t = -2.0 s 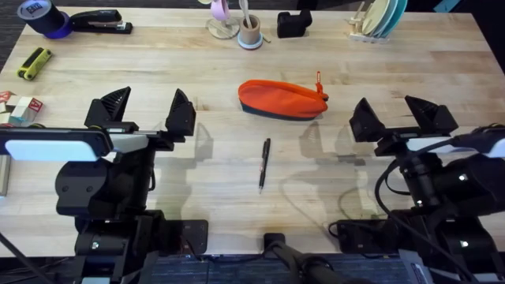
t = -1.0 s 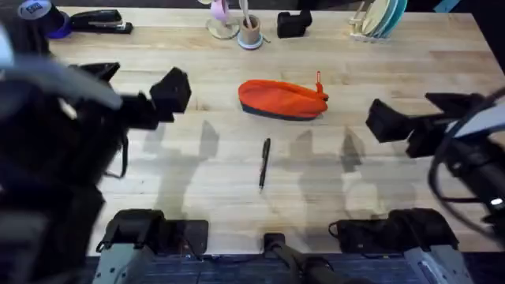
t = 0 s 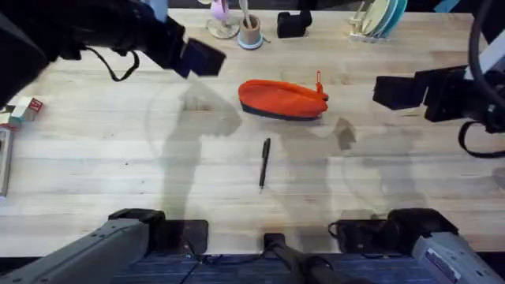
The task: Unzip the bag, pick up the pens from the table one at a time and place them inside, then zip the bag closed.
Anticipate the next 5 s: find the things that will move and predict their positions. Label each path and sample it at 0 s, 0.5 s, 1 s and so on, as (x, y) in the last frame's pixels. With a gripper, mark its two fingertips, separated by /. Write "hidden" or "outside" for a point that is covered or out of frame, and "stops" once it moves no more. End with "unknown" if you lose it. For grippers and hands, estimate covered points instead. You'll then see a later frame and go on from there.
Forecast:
robot's left gripper: (183, 30)/(218, 55) (206, 23)/(225, 68) (213, 40)/(228, 80) (225, 45)/(235, 80) (242, 62)/(248, 92) (250, 72)/(255, 101) (252, 86)/(252, 86) stops
robot's right gripper: (381, 80)/(430, 74) (381, 80)/(430, 74) (381, 80)/(430, 74) (381, 80)/(430, 74) (381, 80)/(430, 74) (381, 80)/(430, 74) (381, 80)/(430, 74) (367, 77)/(407, 82) (334, 69)/(362, 81) (317, 72)/(343, 82) (306, 82)/(318, 84)

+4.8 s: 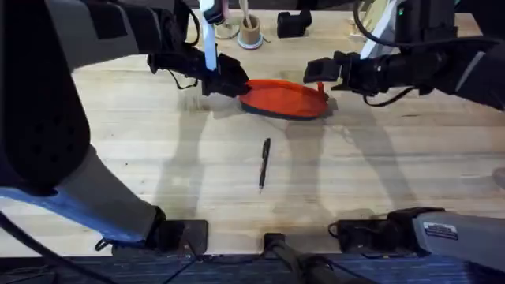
robot's left gripper: (252, 86)/(252, 86) (252, 86)/(252, 86) (252, 86)/(252, 86) (251, 85)/(251, 85) (251, 86)/(251, 86) (251, 85)/(251, 86) (250, 77)/(253, 93) (245, 73)/(251, 101) (233, 50)/(242, 89) (232, 46)/(241, 89) (232, 46)/(241, 89)
robot's right gripper: (307, 77)/(334, 85) (313, 83)/(313, 83) (300, 75)/(300, 75) (263, 60)/(264, 60) (234, 70)/(234, 70) (232, 76)/(261, 71) (259, 89)/(295, 74) (262, 87)/(297, 68) (276, 87)/(311, 63) (295, 77)/(295, 77) (288, 85)/(288, 85)

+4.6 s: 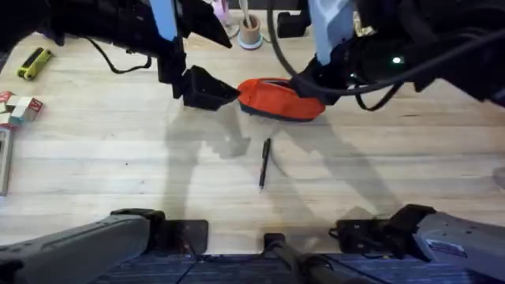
robot's left gripper: (232, 46)/(241, 89) (232, 46)/(241, 89) (232, 46)/(241, 89) (232, 46)/(241, 89) (232, 46)/(241, 89) (232, 52)/(241, 94) (244, 68)/(259, 103) (232, 83)/(269, 101) (237, 123)/(275, 132) (239, 135)/(276, 144) (241, 150)/(275, 158)
robot's right gripper: (295, 78)/(295, 78) (288, 84)/(288, 83) (283, 94)/(283, 94) (285, 87)/(285, 87) (290, 86)/(291, 84) (282, 113)/(298, 84) (294, 96)/(319, 65) (326, 71)/(364, 42) (340, 70)/(381, 46) stops

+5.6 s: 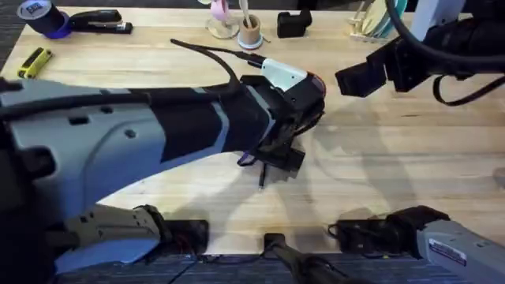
black pen: (264, 164) (264, 159) (258, 148) (286, 99) (299, 86) (307, 83) (301, 83) (292, 83) (285, 84) hidden hidden
robot's left gripper: (248, 148)/(280, 161) (263, 155)/(265, 155) (256, 152)/(256, 152) (289, 93)/(289, 93) (320, 59)/(320, 60) (323, 83)/(323, 83) (290, 81)/(290, 81) (279, 65)/(295, 95) (243, 37)/(267, 63) (215, 44)/(233, 71) (212, 47)/(221, 80)
robot's right gripper: (340, 73)/(380, 49) (340, 73)/(380, 49) (340, 73)/(380, 49) (357, 73)/(404, 46) (370, 75)/(423, 48) (371, 73)/(424, 48) (371, 73)/(424, 47) (371, 73)/(424, 47) (343, 69)/(386, 51) (296, 62)/(335, 51) (257, 77)/(294, 63)

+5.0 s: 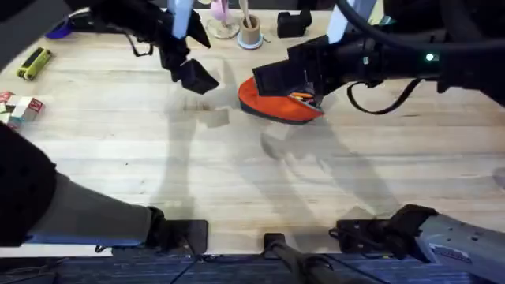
robot's left gripper: (212, 47)/(221, 80) (207, 49)/(212, 83) (210, 58)/(214, 88) (210, 58)/(214, 88) (210, 58)/(214, 88) (210, 58)/(214, 88) (210, 58)/(214, 88) (210, 58)/(214, 88) (226, 62)/(229, 87) (246, 67)/(245, 95) (247, 80)/(247, 80)
robot's right gripper: (257, 77)/(294, 63) (248, 73)/(285, 74) (237, 85)/(273, 87) (227, 78)/(261, 83) (246, 80)/(253, 82) (250, 81)/(250, 81) (246, 77)/(246, 77) (246, 70)/(246, 70) stops

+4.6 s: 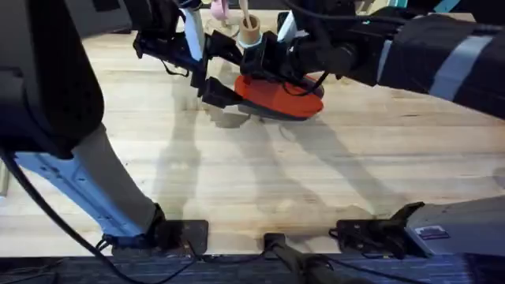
robot's left gripper: (247, 67)/(246, 96) (247, 80)/(247, 80) (253, 79)/(253, 79) (254, 80)/(254, 80) (253, 82)/(253, 82) (255, 84)/(255, 84) (254, 85)/(254, 85) (246, 85)/(246, 85) (245, 76)/(245, 94) (246, 69)/(245, 97) (230, 38)/(234, 66)
robot's right gripper: (246, 70)/(246, 70) (245, 69)/(245, 70) (266, 66)/(266, 66) (291, 71)/(291, 71) (331, 85)/(331, 85) (343, 92)/(344, 92) (344, 99)/(344, 99) (360, 69)/(402, 80) (364, 69)/(408, 80) (364, 70)/(408, 81) (370, 69)/(416, 81)

